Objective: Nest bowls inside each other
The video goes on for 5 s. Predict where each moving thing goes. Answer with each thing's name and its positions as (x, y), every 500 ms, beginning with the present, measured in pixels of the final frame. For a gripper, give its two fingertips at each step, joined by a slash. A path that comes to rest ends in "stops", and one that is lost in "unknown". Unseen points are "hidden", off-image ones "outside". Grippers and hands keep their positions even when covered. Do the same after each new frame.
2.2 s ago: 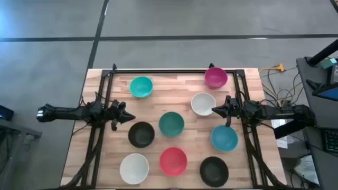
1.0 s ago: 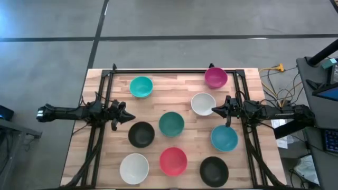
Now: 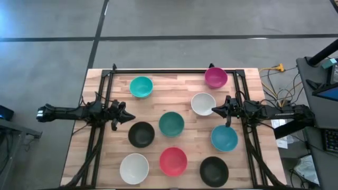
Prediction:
robot's left gripper: (136, 119)/(136, 119) (136, 119)/(136, 119) (136, 115)/(136, 115) (85, 79)/(85, 79) (85, 71)/(85, 71) (88, 74)/(88, 74) (134, 76)/(134, 76) (142, 85)/(142, 85) stops
robot's right gripper: (211, 109)/(211, 109) (212, 107)/(212, 107) (224, 91)/(224, 91) (230, 79)/(230, 79) (244, 56)/(244, 56) (225, 75)/(225, 75) (230, 68)/(230, 68) (222, 97)/(222, 97) (221, 119)/(221, 119) (223, 133)/(223, 133) (225, 136)/(225, 136)

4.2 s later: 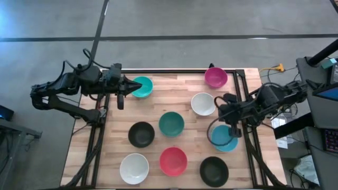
blue bowl: (224, 138) (224, 138) (224, 138) (224, 138) (224, 138) (224, 138) (225, 138) (225, 138) (226, 137) (229, 138) (235, 130)
robot's left gripper: (142, 85)/(142, 85) (142, 85)/(142, 85) (144, 86)/(144, 86) (149, 91)/(149, 91) stops
robot's right gripper: (219, 121)/(219, 121) (223, 136)/(223, 136) (225, 140)/(225, 140) (221, 140)/(223, 137) (216, 144)/(219, 140) (216, 150)/(218, 147) (216, 150)/(218, 147) (216, 150)/(218, 147) (217, 149)/(217, 149) (222, 150)/(223, 150) (230, 140)/(230, 139)

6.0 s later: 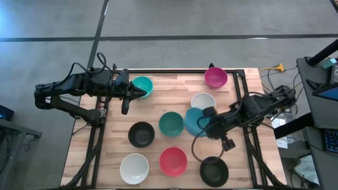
blue bowl: (199, 122) (176, 117) (168, 110) (170, 116) (170, 119) (171, 122) (172, 124) (173, 124) stops
robot's left gripper: (147, 93)/(147, 93) (143, 93)/(143, 93) (136, 90)/(136, 90) (136, 95)/(136, 95) (135, 97)/(135, 97) (132, 97)/(132, 97) stops
robot's right gripper: (206, 136)/(206, 136) (184, 127)/(184, 126) (179, 120)/(179, 120) (179, 127)/(179, 127) (177, 133)/(177, 133) (176, 135)/(176, 135) (179, 135)/(179, 135) (179, 135)/(179, 135) (180, 136)/(180, 136) (181, 136)/(180, 133) (177, 137)/(177, 136)

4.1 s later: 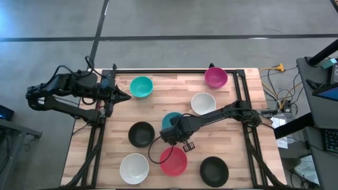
robot's left gripper: (131, 98)/(131, 98) (131, 97)/(131, 97) (132, 98)/(132, 98) (132, 98)/(132, 98) (134, 98)/(134, 98) (150, 103)/(150, 103) (153, 94)/(153, 94) (145, 68)/(145, 68) (146, 78)/(146, 78) (141, 86)/(143, 90) (145, 90)/(148, 96)
robot's right gripper: (180, 136)/(180, 135) (179, 136)/(178, 132) (177, 137)/(177, 137) (178, 136)/(178, 136) (187, 124)/(187, 124) (196, 117)/(196, 117) (206, 97)/(206, 97) (213, 81)/(213, 81) (206, 83)/(206, 83) (195, 96)/(195, 96) (195, 99)/(195, 99)

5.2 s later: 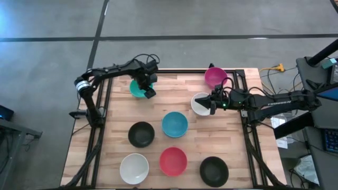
turquoise bowl: (142, 87) (141, 86) (139, 86) (138, 84) (140, 80) (153, 92) (171, 117) (175, 116) (178, 114) (178, 118) (178, 121)
robot's left gripper: (147, 90)/(151, 95) (147, 90)/(150, 95) (146, 93)/(146, 93) (144, 93)/(144, 93) (138, 90)/(138, 90) (149, 117)/(149, 117) (162, 131)/(162, 131) (166, 127)/(166, 127) (169, 124)/(169, 124) (170, 132)/(170, 132) (168, 133)/(168, 133)
robot's right gripper: (195, 100)/(195, 100) (195, 101)/(195, 101) (195, 101)/(195, 101) (195, 101)/(195, 101) (195, 102)/(195, 102) (195, 103)/(195, 103) (205, 112)/(205, 112) (210, 120)/(210, 120) (215, 111)/(215, 111) (216, 115)/(216, 115) (216, 115)/(216, 115)

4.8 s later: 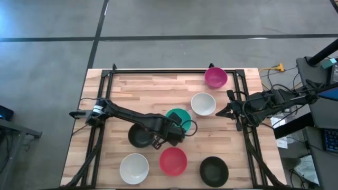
robot's left gripper: (169, 133)/(169, 133) (167, 134)/(167, 134) (167, 134)/(167, 134) (168, 132)/(168, 132) (171, 129)/(167, 132) (168, 132)/(168, 132) (166, 129)/(166, 129) (171, 110)/(171, 110) (128, 97)/(128, 97) (130, 101)/(130, 101) (147, 112)/(147, 112)
robot's right gripper: (216, 115)/(216, 115) (216, 115)/(216, 115) (216, 115)/(216, 115) (215, 115)/(215, 115) (215, 115)/(215, 115) (215, 116)/(215, 116) (214, 116)/(214, 116) (205, 114)/(205, 114) (204, 105)/(204, 105) (208, 107)/(208, 107) (200, 110)/(202, 107)

